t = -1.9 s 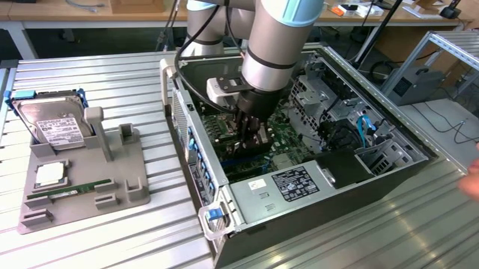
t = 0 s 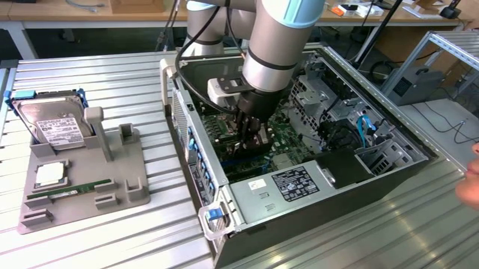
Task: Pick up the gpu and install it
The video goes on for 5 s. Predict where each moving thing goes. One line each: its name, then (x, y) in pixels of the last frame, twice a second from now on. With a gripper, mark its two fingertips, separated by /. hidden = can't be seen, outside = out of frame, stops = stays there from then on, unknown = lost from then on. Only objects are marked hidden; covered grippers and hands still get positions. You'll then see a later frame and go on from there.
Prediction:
gripper: (239, 144)/(242, 151) (239, 145)/(242, 151) (239, 145)/(242, 151) (239, 145)/(242, 151) (239, 145)/(242, 151) (239, 146)/(242, 152) (239, 146)/(242, 152) (238, 143)/(244, 155) (239, 134)/(245, 148) (241, 131)/(241, 132) (248, 130)/(248, 131)

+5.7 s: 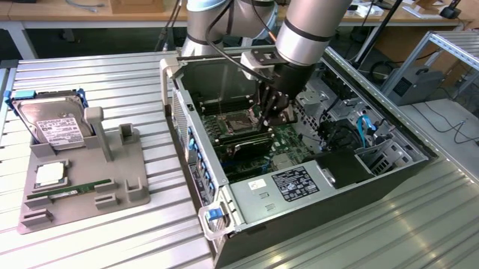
gripper: (262, 128)/(262, 128) (262, 128)/(262, 128) (252, 131)/(252, 131) (240, 136)/(240, 136) (237, 139)/(237, 139) (235, 142)/(235, 142) (233, 143)/(233, 144) (232, 146)/(233, 146) (233, 148)/(233, 148) (241, 144)/(241, 145) (253, 140)/(253, 140)

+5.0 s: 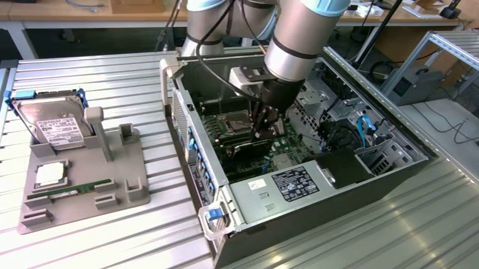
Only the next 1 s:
gripper: (253, 140)/(253, 140) (269, 134)/(269, 134) (282, 129)/(282, 129)

